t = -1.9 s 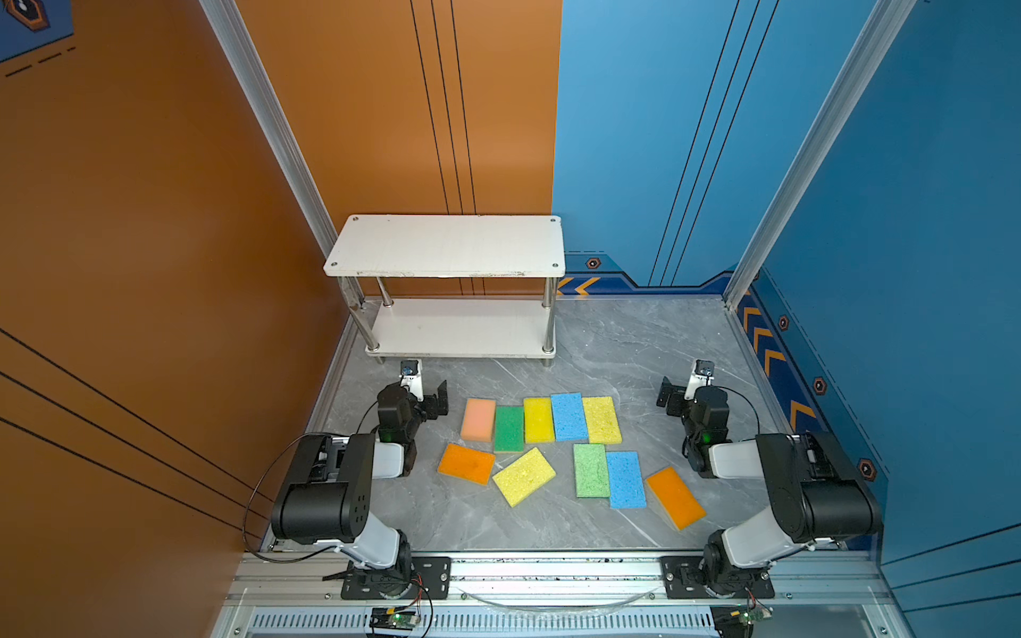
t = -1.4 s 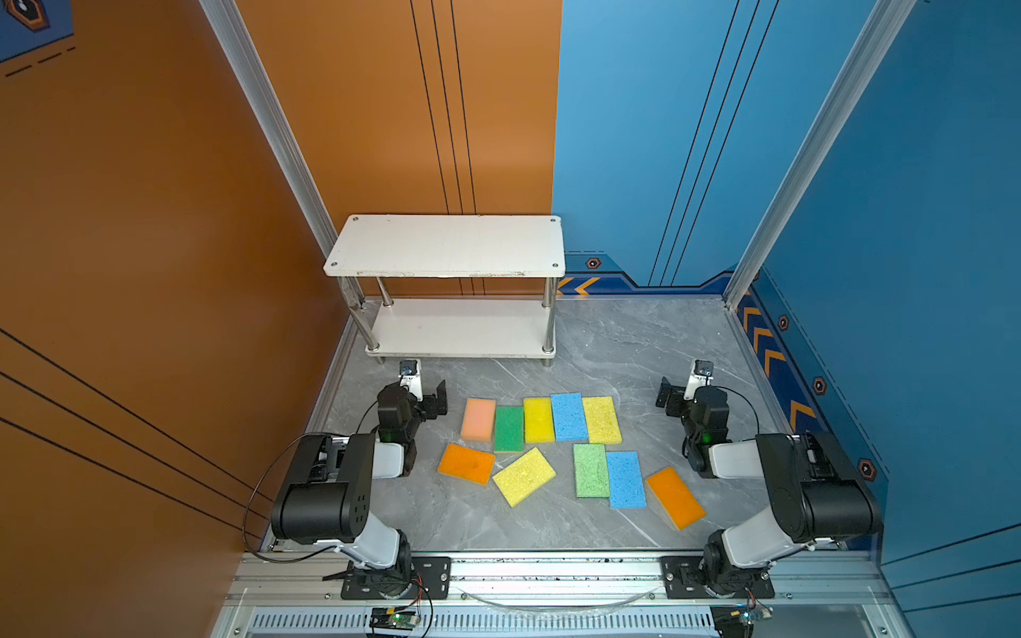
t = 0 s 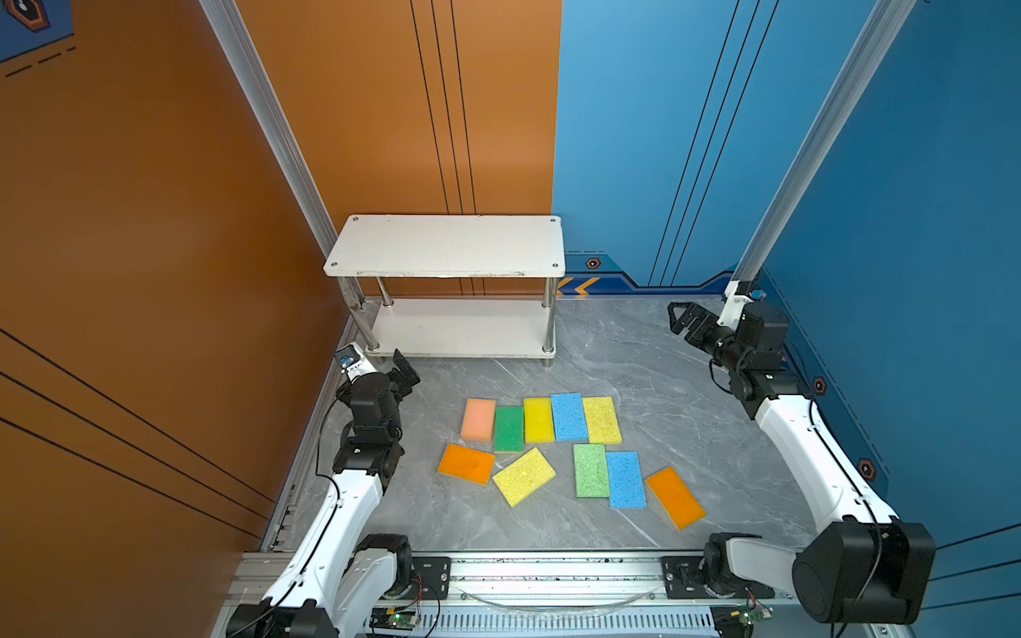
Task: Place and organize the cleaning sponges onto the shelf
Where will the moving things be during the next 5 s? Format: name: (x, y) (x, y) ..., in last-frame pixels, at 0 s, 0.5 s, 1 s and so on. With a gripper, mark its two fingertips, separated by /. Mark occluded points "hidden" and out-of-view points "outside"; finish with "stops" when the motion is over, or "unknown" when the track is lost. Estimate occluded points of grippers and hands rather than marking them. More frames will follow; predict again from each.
white two-tier shelf: (450, 282) (450, 282) (450, 282) (450, 282) (452, 286) (488, 292) (531, 298) (549, 300) stops
robot's left gripper: (357, 373)/(397, 352) (373, 367)/(406, 345) (378, 354)/(397, 330) (385, 334)/(397, 313) (384, 329)/(394, 307) (383, 328)/(394, 307) (380, 319)/(393, 297) (407, 272)/(419, 251) (438, 270)/(451, 250) (439, 275)/(454, 255) (432, 291)/(449, 271)
robot's right gripper: (670, 306)/(700, 323) (581, 275)/(598, 292) (555, 246)/(564, 263) (547, 247)/(551, 255) (551, 251)/(553, 258) (598, 270)/(599, 277) (664, 269)/(665, 287) (666, 271)/(671, 289) (657, 273)/(666, 290) (646, 275)/(655, 291) (641, 275)/(653, 291)

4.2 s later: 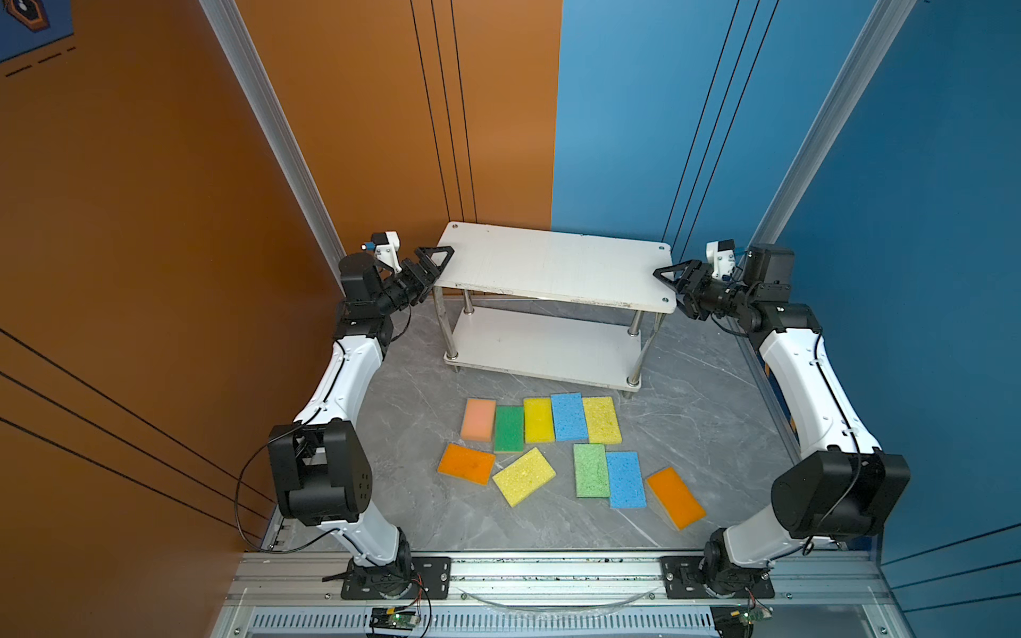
robot's left gripper: (440, 270)/(452, 249) (437, 281)/(453, 261) (429, 296)/(447, 277) (415, 305)/(434, 285) (390, 308)/(413, 288) (396, 333)/(422, 316) (439, 389)/(468, 377) (471, 435)/(507, 431) (459, 464)/(495, 448) stops
robot's right gripper: (655, 273)/(664, 290) (644, 275)/(654, 292) (641, 275)/(653, 291) (636, 278)/(658, 301) (685, 276)/(709, 303) (705, 308)/(732, 333) (652, 380)/(684, 394) (629, 447)/(665, 456) (619, 475)/(654, 482) (622, 481)/(645, 487) (625, 484)/(644, 489)

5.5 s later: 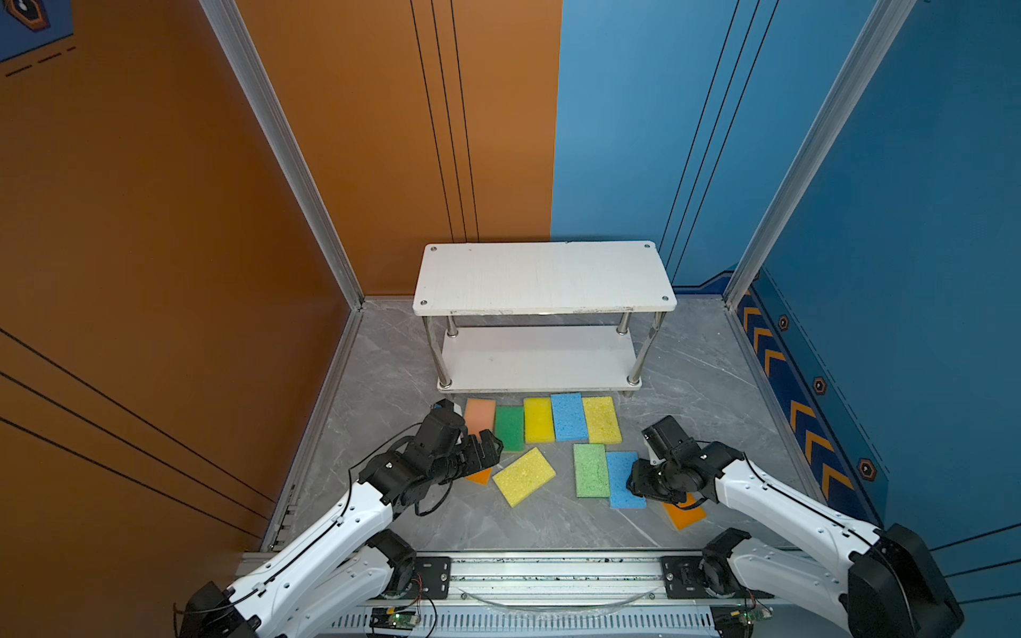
blue sponge: (625, 480) (625, 480) (628, 459) (572, 438) (538, 434) (528, 423) (513, 412) (512, 415) (515, 410) (494, 384) (471, 364)
robot's left gripper: (466, 459)/(501, 445) (468, 458)/(503, 444) (476, 452)/(509, 440) (510, 424)/(532, 417) (520, 425)/(535, 420) (524, 416)/(525, 416) (510, 407)/(511, 406) (510, 408)/(510, 407) (494, 417)/(504, 411) (437, 437)/(469, 425) (417, 441)/(453, 429)
robot's right gripper: (628, 486)/(647, 491) (632, 489)/(639, 491) (641, 477)/(642, 477) (581, 445)/(582, 445) (549, 440)/(549, 440) (539, 433)/(546, 432) (532, 434)/(545, 433) (530, 434)/(537, 433) (534, 428)/(536, 428) (503, 396)/(504, 397) (473, 382)/(474, 382)

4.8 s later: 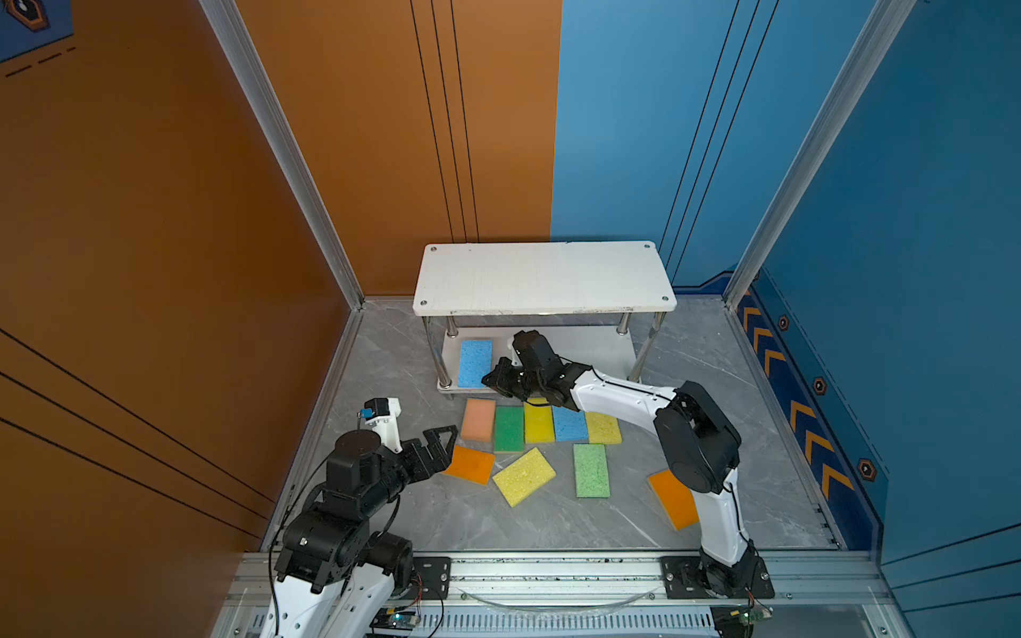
light green sponge: (590, 471) (590, 471) (590, 471) (590, 471) (590, 471) (590, 471) (590, 471) (591, 471) (592, 468) (587, 450) (564, 417)
robot's left gripper: (421, 441)/(456, 429) (416, 443)/(452, 431) (417, 444)/(452, 432) (418, 444)/(453, 432) (422, 445)/(456, 432) (451, 449)/(478, 435) (500, 461)/(532, 457) (507, 457)/(540, 454) (507, 456)/(540, 453) (507, 452)/(540, 449) (527, 433)/(553, 430)
robot's right gripper: (483, 380)/(484, 380) (472, 383)/(473, 383) (476, 381)/(477, 381) (471, 371)/(483, 378) (492, 377)/(511, 383) (553, 423)/(576, 423) (591, 460)/(615, 460) (598, 475)/(617, 477) (604, 478)/(608, 478) (605, 456)/(605, 456) (577, 421)/(577, 421)

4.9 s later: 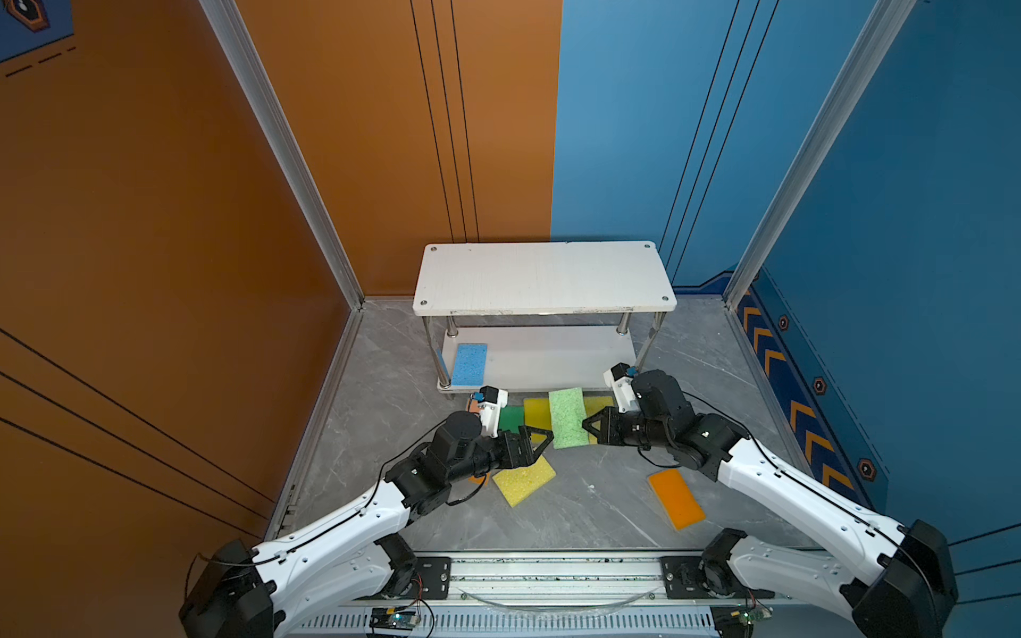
light green sponge: (568, 418) (547, 415) (539, 416) (535, 414) (533, 413) (535, 408) (526, 386) (508, 367) (501, 362) stops
robot's left gripper: (524, 437)/(551, 434) (536, 426)/(549, 423) (539, 427)/(540, 426) (534, 423)/(536, 422) (534, 423)/(535, 423) (522, 422)/(531, 418) (468, 424)/(484, 417) (449, 441)/(467, 429) stops
robot's right gripper: (584, 425)/(584, 425) (560, 421)/(560, 421) (551, 424)/(558, 425) (548, 434)/(556, 435) (550, 436)/(552, 436) (552, 433)/(553, 433) (545, 411)/(545, 411) (520, 382)/(520, 382) (510, 378)/(510, 378) stops

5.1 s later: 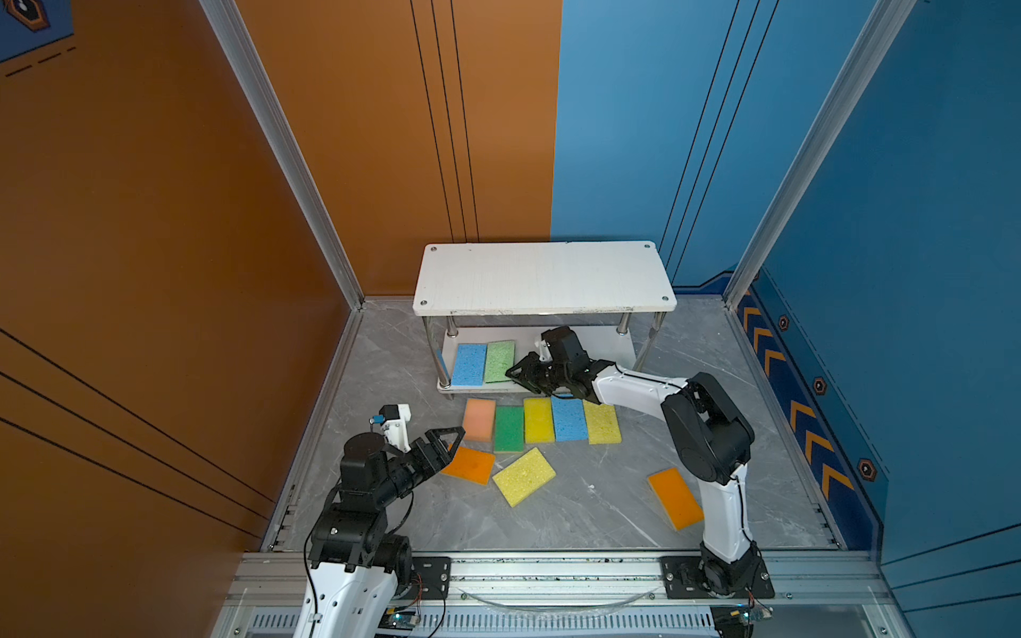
pale yellow sponge: (601, 419) (601, 419) (601, 419) (601, 419) (601, 419) (601, 419) (601, 419) (601, 419) (601, 418) (600, 416) (557, 418)
robot's left gripper: (446, 443)/(463, 430) (446, 443)/(462, 430) (446, 443)/(463, 430) (447, 445)/(465, 430) (459, 446)/(480, 430) (495, 455)/(521, 445) (497, 449)/(523, 440) (496, 448)/(522, 439) (496, 447)/(522, 438) (500, 439)/(525, 431) (508, 431)/(529, 424)
robot's right gripper: (507, 373)/(513, 377) (502, 373)/(512, 381) (500, 374)/(511, 382) (514, 378)/(528, 385) (560, 401)/(578, 405) (603, 428)/(624, 433) (609, 437)/(628, 441) (607, 436)/(618, 439) (618, 441)/(619, 442) (616, 437)/(617, 437) (575, 438)/(575, 438)

